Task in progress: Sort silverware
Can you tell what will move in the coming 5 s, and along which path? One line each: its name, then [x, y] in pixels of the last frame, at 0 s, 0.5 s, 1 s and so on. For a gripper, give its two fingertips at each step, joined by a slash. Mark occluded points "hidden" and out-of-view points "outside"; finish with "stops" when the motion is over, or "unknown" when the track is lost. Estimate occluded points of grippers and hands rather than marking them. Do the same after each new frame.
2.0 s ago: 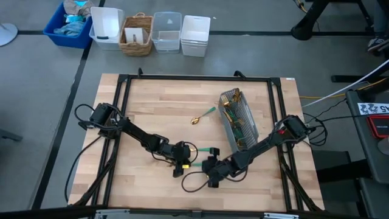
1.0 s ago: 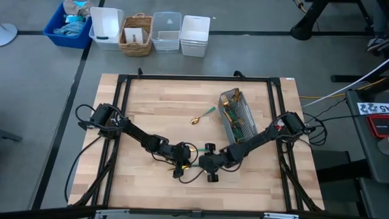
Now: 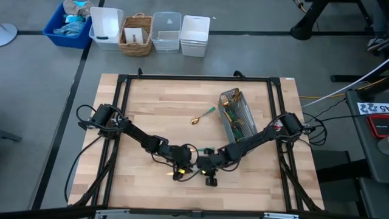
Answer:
gold knife with green handle: [188, 172] [188, 176] [189, 179] [189, 181] stops
robot's left gripper: [193, 168]/[193, 172] [196, 176]/[195, 178] [190, 189]/[188, 192] [190, 190]/[188, 193] [191, 191]/[190, 194] [190, 196]/[188, 199] [185, 195]/[184, 199] [183, 187]/[182, 190] [185, 183]/[185, 190] [187, 185]/[185, 192] [188, 181]/[187, 188]
robot's right gripper: [204, 176]/[204, 174] [202, 180]/[202, 177] [203, 182]/[202, 180] [202, 184]/[202, 181] [199, 184]/[199, 182] stops

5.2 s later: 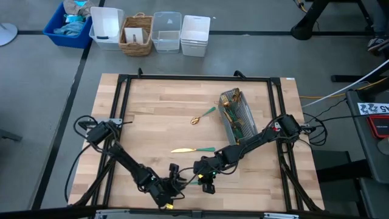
gold knife with green handle: [187, 183] [187, 182] [187, 183] [187, 183] [188, 184] [191, 181] [200, 169] [212, 151] [218, 137] [223, 125] [228, 123]
robot's left gripper: [187, 180]/[186, 187] [187, 180]/[187, 182] [187, 181]/[187, 183] [187, 182]/[187, 184] [188, 182]/[188, 184] [190, 182]/[190, 183] [198, 173]/[198, 174] [209, 148]/[209, 149] [213, 122]/[212, 122] [224, 115]/[222, 115] [232, 125]/[231, 124]
robot's right gripper: [198, 184]/[198, 182] [198, 186]/[198, 183] [199, 187]/[198, 185] [199, 188]/[199, 184] [200, 186]/[200, 181] [209, 171]/[208, 165] [221, 156]/[221, 149] [232, 155]/[232, 149] [238, 165]/[237, 158] [240, 168]/[238, 161] [240, 168]/[238, 161]

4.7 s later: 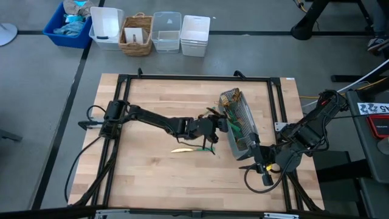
gold knife with green handle: [225, 120] [230, 125] [233, 128] stops
gold spoon with green handle: [203, 116] [203, 116] hidden [203, 116] [203, 116] [203, 116] [201, 115] [200, 115] [202, 117] [199, 114] [208, 95]
robot's left gripper: [227, 116]/[226, 116] [233, 126]/[231, 125] [230, 115]/[229, 117] [203, 109]/[203, 113] [200, 116]/[200, 120] [201, 115]/[202, 118] [197, 113]/[198, 117] [197, 115]/[197, 116] [200, 118]/[200, 118] [197, 117]/[197, 117] [201, 92]/[201, 92]
robot's right gripper: [240, 168]/[238, 161] [240, 168]/[238, 161] [239, 166]/[237, 159] [241, 167]/[239, 160] [240, 164]/[239, 157] [240, 163]/[239, 156] [241, 163]/[239, 156] [241, 163]/[239, 156] [242, 162]/[240, 155] [244, 160]/[242, 153] [245, 155]/[244, 148]

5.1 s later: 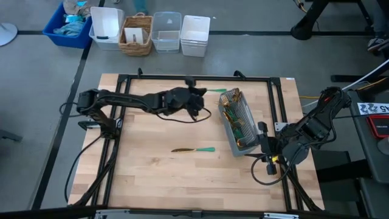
gold spoon with green handle: [210, 90] [215, 83] [219, 86] [221, 90] [223, 91] [224, 93] [224, 95] [225, 97] stops
grey perforated cutlery basket: [239, 122] [239, 122] [239, 122] [239, 122] [239, 122] [239, 123] [239, 125] [240, 128] stops
small white container: [136, 36] [136, 36] [136, 36] [137, 7] [158, 21] [166, 28] stops
robot's left gripper: [205, 89]/[205, 89] [215, 82]/[215, 82] [221, 85]/[220, 85] [223, 90]/[223, 90] [228, 90]/[227, 90] [224, 94]/[224, 94] [226, 97]/[226, 97] stops
robot's right gripper: [245, 155]/[244, 148] [246, 154]/[245, 147] [244, 149]/[243, 142] [243, 145]/[243, 138] [243, 145]/[243, 138] [243, 145]/[243, 138] [243, 145]/[243, 138] [244, 146]/[243, 139] [244, 146]/[243, 139] [243, 146]/[243, 139] [245, 135]/[246, 129]

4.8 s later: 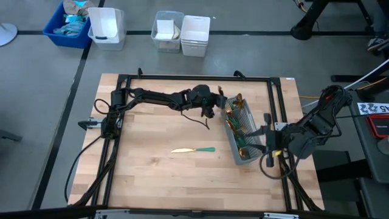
gold spoon with green handle: [225, 98] [226, 100] [226, 100] [226, 100] [226, 100] [228, 103] [231, 106] [233, 109] stops
robot's left gripper: [227, 99]/[227, 99] [227, 100]/[226, 100] [227, 100]/[226, 100] [227, 100]/[226, 100] [227, 100]/[226, 100] [227, 100]/[226, 100] [232, 104]/[227, 100] [235, 101]/[228, 97] [213, 135]/[212, 139] [198, 166]/[202, 177] [198, 168]/[203, 181]
robot's right gripper: [244, 144]/[244, 136] [243, 142]/[243, 136] [245, 146]/[244, 140] [246, 151]/[244, 145] stops

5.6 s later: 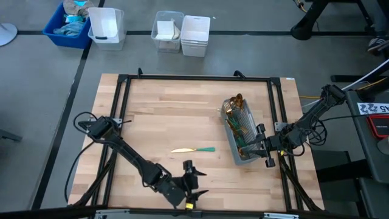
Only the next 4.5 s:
gold knife with green handle: [193, 150] [193, 150] [193, 150] [193, 150] [193, 150] [191, 162] [190, 169] [190, 171] [192, 171] [193, 173]
robot's left gripper: [208, 175]/[209, 190] [200, 148]/[203, 159] [195, 141]/[197, 148] [194, 146]/[195, 152] [193, 152]/[193, 154] [189, 164]/[190, 165] [191, 171]/[191, 174] [194, 170]/[194, 174] [194, 172]/[194, 173] [197, 174]/[197, 174]
robot's right gripper: [245, 151]/[244, 145] [246, 151]/[245, 145] [256, 154]/[253, 147] [251, 157]/[248, 150] [228, 171]/[227, 164] [215, 183]/[213, 177] [211, 186]/[210, 180] [211, 186]/[210, 180] [209, 184]/[209, 178] [207, 180]/[206, 174]

